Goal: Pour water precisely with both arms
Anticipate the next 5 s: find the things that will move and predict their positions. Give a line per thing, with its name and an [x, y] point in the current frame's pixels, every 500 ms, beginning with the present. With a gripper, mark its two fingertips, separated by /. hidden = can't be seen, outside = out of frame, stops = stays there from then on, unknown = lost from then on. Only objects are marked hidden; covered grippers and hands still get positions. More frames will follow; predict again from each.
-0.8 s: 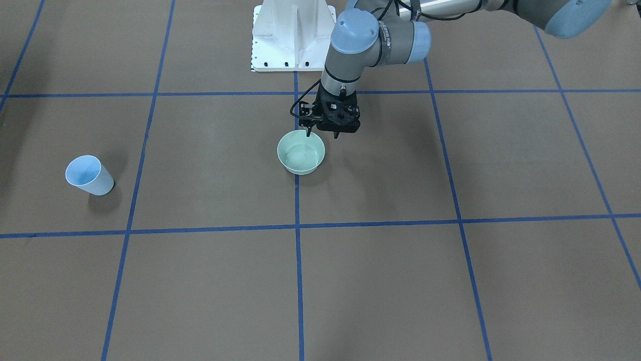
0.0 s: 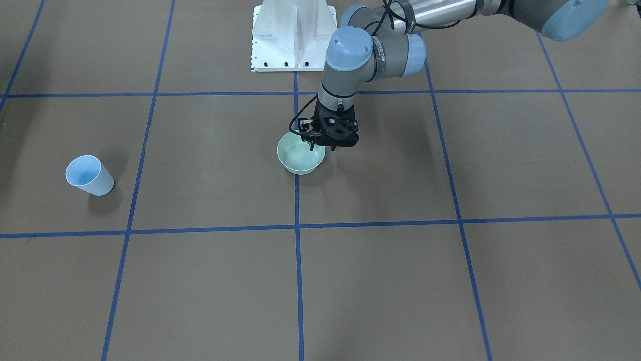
pale green bowl: [301, 152] [300, 157] [304, 161] [318, 165] [384, 167] [456, 168] [499, 173] [526, 181] [528, 183] stops
robot's left gripper: [331, 150]/[311, 149] [322, 157]/[316, 156] [324, 163]/[323, 163] [339, 168]/[338, 168] [399, 175]/[398, 174] [482, 178]/[481, 178] [532, 183]/[532, 183] [551, 188]/[550, 187] [593, 197]/[561, 183] outside/[634, 176] outside

